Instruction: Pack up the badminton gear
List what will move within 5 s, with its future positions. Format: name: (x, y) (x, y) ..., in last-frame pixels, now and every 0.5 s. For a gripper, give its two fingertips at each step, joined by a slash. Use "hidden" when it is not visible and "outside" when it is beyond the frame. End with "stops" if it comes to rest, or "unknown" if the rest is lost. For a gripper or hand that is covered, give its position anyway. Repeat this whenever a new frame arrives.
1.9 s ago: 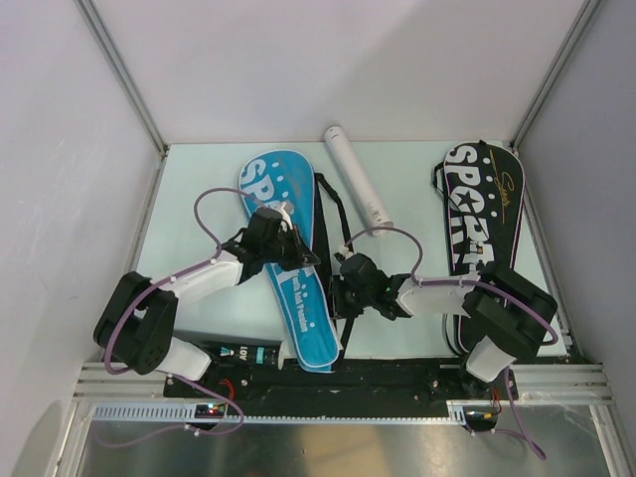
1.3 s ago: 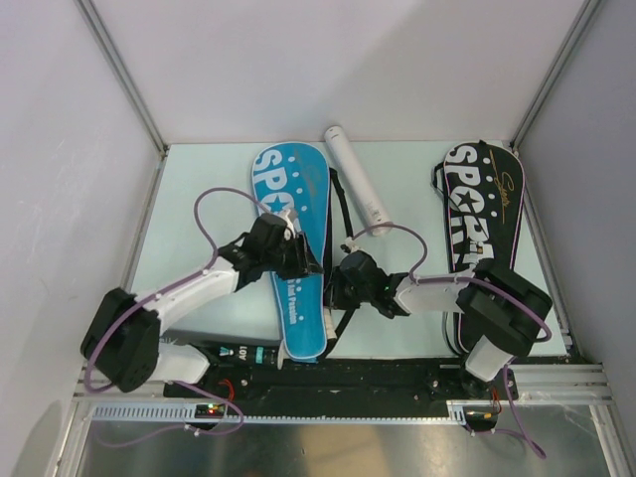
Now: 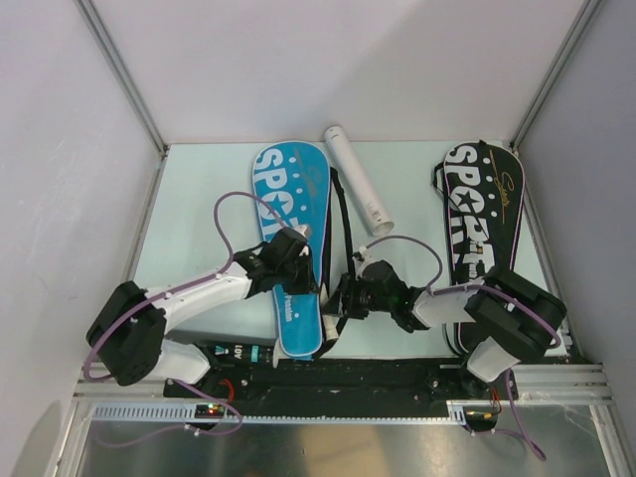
blue racket bag: (295, 238) (295, 238) (294, 229) (295, 227) (296, 225) (297, 224) (298, 226) (299, 227) (299, 227) (312, 218) (329, 216)
robot's left gripper: (318, 290)/(318, 290) (318, 290)/(318, 290) (321, 294)/(321, 294) (309, 269)/(323, 269) (315, 272)/(317, 272) (320, 262)/(320, 262) (311, 267)/(326, 266) (264, 257)/(280, 252) (258, 268)/(273, 263) (246, 243)/(262, 235) (233, 205)/(247, 195)
robot's right gripper: (321, 311)/(330, 312) (316, 316)/(318, 317) (311, 307)/(313, 308) (310, 307)/(311, 308) (307, 307)/(309, 308) (305, 304)/(307, 305) (313, 290)/(327, 294) (316, 245)/(336, 250) (314, 240)/(337, 244) (321, 239)/(321, 239) (334, 214)/(334, 214)

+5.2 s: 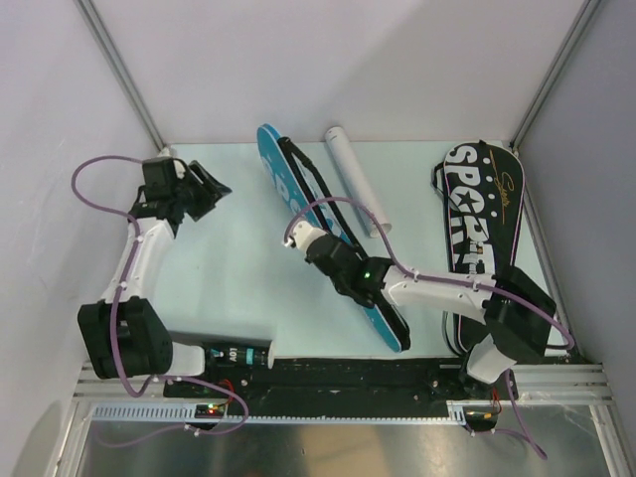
blue racket bag: (326, 233) (330, 250) (325, 253) (322, 254) (321, 254) (320, 256) (321, 262) (322, 264) (322, 266) stops
robot's left gripper: (216, 204)/(230, 191) (204, 185)/(215, 169) (227, 175)/(238, 159) (219, 195)/(233, 180) (215, 210)/(229, 196) (226, 214)/(229, 210) (226, 215)/(226, 215) (229, 218)/(229, 218) stops
robot's right gripper: (336, 240)/(336, 240) (335, 267)/(335, 267) (333, 277)/(333, 277) (334, 275)/(334, 275) (335, 277)/(335, 277) (334, 279)/(334, 279) (313, 282)/(323, 266) (326, 270)/(341, 254) (325, 282)/(325, 282) (305, 330)/(305, 330) (301, 308)/(310, 297)

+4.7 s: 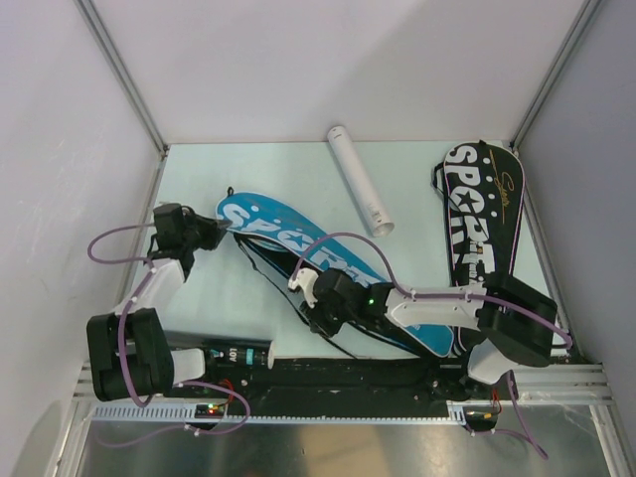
blue racket bag: (322, 267) (315, 269) (308, 271) (306, 270) (311, 273) (313, 278) (316, 279) (318, 276) (319, 273) stops
robot's left gripper: (229, 223)/(229, 223) (224, 220)/(224, 220) (201, 222)/(201, 222) (204, 223)/(204, 223) (208, 228)/(208, 228) (210, 240)/(210, 240) (207, 238)/(207, 238) (208, 240)/(208, 240) (211, 240)/(211, 240) stops
robot's right gripper: (312, 329)/(314, 325) (317, 277)/(331, 272) (386, 302)/(400, 305) (345, 288)/(357, 283) (286, 268)/(296, 257) (276, 312)/(285, 299) (252, 315)/(259, 302) (238, 276)/(251, 259) (235, 270)/(251, 252) (236, 267)/(249, 251) (224, 257)/(235, 242)

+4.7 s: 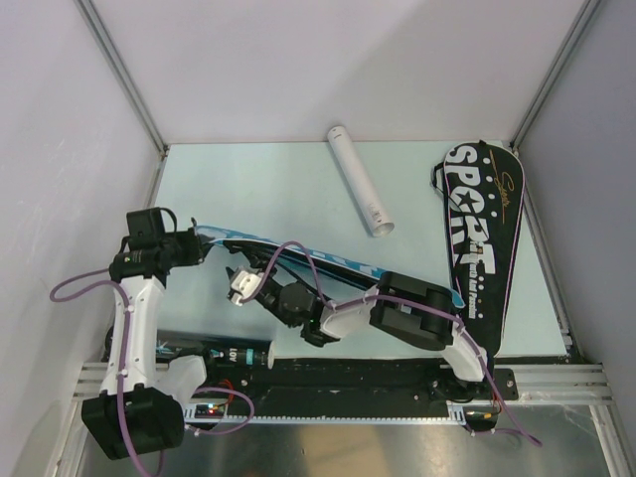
blue racket bag: (321, 270) (321, 272) (324, 274) (334, 279) (336, 281) (338, 283) (330, 280) (323, 277) stops
black racket bag: (482, 236) (482, 236) (484, 237) (491, 237) stops
robot's left gripper: (212, 241)/(212, 241) (214, 246)/(214, 246) (214, 249)/(214, 249) (225, 256)/(225, 256) (226, 261)/(226, 261) (227, 260)/(227, 260) (231, 262)/(231, 262) (203, 246)/(203, 246) (203, 244)/(203, 244) stops
robot's right gripper: (229, 264)/(241, 248) (227, 250)/(235, 240) (233, 253)/(233, 253) (248, 261)/(248, 261) (251, 266)/(251, 266) (255, 266)/(255, 266) (261, 270)/(261, 270) (277, 280)/(277, 280) (252, 281)/(254, 279) (232, 281)/(240, 272) (221, 259)/(235, 249)

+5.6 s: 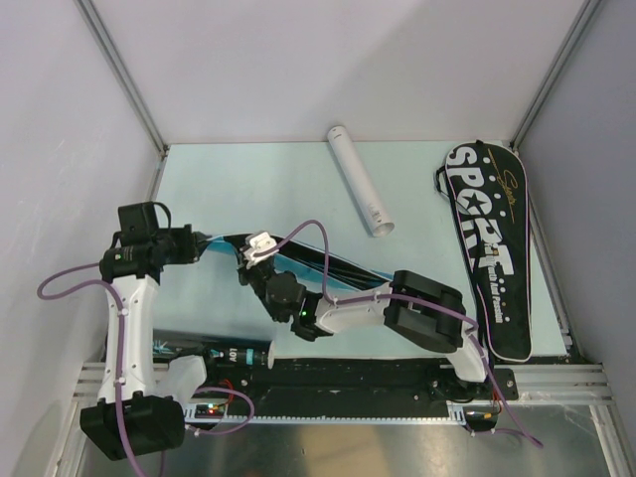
robot's left gripper: (208, 239)/(208, 239) (208, 238)/(208, 238) (208, 238)/(208, 238) (209, 237)/(209, 237) (221, 253)/(221, 253) (213, 258)/(213, 258) (215, 261)/(215, 261) (215, 264)/(215, 264) (207, 260)/(207, 260) (201, 251)/(201, 251) (203, 251)/(203, 251)
robot's right gripper: (236, 241)/(236, 241) (234, 242)/(243, 238) (230, 241)/(241, 235) (231, 236)/(231, 236) (255, 258)/(255, 258) (268, 272)/(268, 272) (266, 281)/(266, 281) (254, 296)/(254, 296) (250, 311)/(253, 308) (277, 293)/(289, 278) (280, 277)/(290, 264)

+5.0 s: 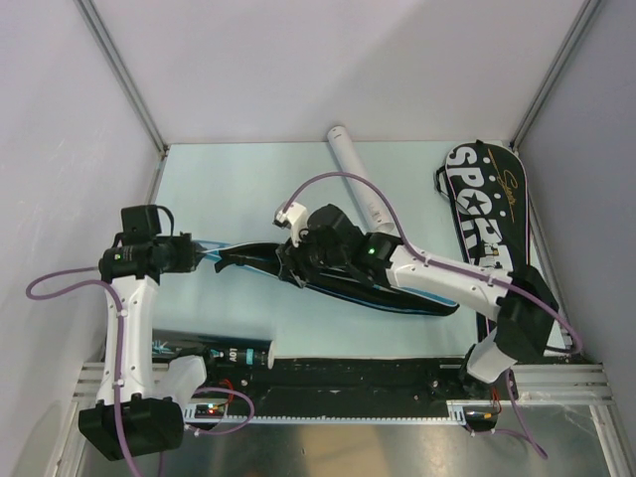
robot's right gripper: (280, 277)/(290, 263) (288, 272)/(288, 272) (314, 260)/(314, 260) (315, 226)/(317, 225) (298, 255)/(315, 246) (253, 277)/(269, 266) (238, 272)/(254, 264) (233, 265)/(249, 260) (232, 255)/(249, 252) (229, 253)/(244, 251) (240, 250)/(240, 250)

